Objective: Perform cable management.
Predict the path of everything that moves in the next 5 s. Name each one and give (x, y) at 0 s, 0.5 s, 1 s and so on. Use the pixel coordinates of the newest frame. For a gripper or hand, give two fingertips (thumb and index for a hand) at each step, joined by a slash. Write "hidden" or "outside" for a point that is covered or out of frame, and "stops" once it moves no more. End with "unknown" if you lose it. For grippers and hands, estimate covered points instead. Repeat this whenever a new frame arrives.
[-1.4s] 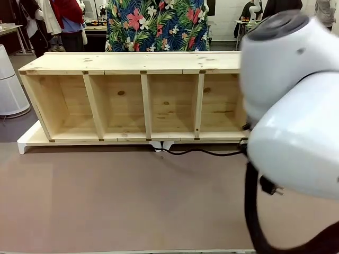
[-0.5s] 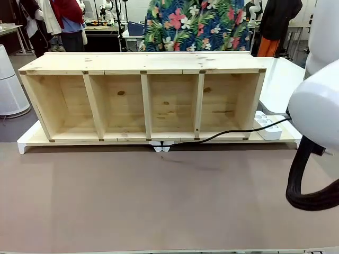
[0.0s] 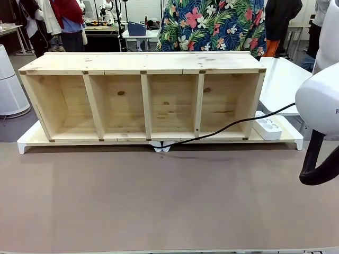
black power cable with plug: (247, 122) (247, 127) (247, 133) (247, 139) (246, 138) (243, 137) stops
human hand: outside outside outside (275, 89)/(270, 93) (299, 87)/(297, 101) (290, 99)/(289, 110) (286, 96)/(286, 107) (281, 93)/(283, 104) (276, 89)/(280, 101) (283, 96)/(287, 106) (290, 104)/(294, 112)
robot's right gripper: (324, 117)/(319, 116) (324, 121)/(318, 120) (313, 118)/(308, 117) (315, 119)/(310, 118) (305, 105)/(301, 104) (292, 100)/(288, 100) (290, 98)/(286, 98) stops

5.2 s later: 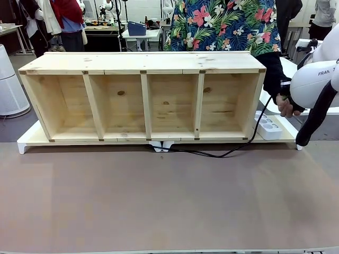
black power cable with plug: (240, 138) (241, 137) (241, 136) (242, 137) (244, 139) (242, 140) (238, 141) (234, 140) (224, 141) (215, 148) (209, 158)
human hand: (293, 106)/(297, 115) (295, 101)/(300, 109) (298, 94)/(305, 101) (304, 83)/(311, 91) (304, 80)/(312, 86) (305, 84)/(312, 90) (304, 86)/(311, 93) (295, 86)/(295, 95) (282, 80)/(286, 85) (283, 82)/(290, 85) (293, 94)/(299, 99)
robot's right gripper: (296, 99)/(282, 98) (303, 98)/(277, 97) stops

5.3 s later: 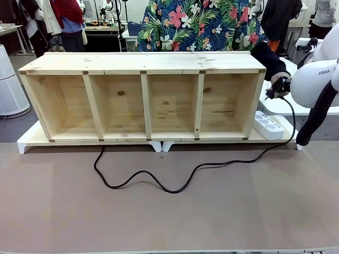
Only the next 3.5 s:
human hand: (271, 91)/(275, 97) (259, 108)/(264, 115) (258, 108)/(264, 117) (258, 109)/(262, 118) (258, 110)/(262, 117) (258, 111)/(262, 114) (257, 113)/(262, 116) outside

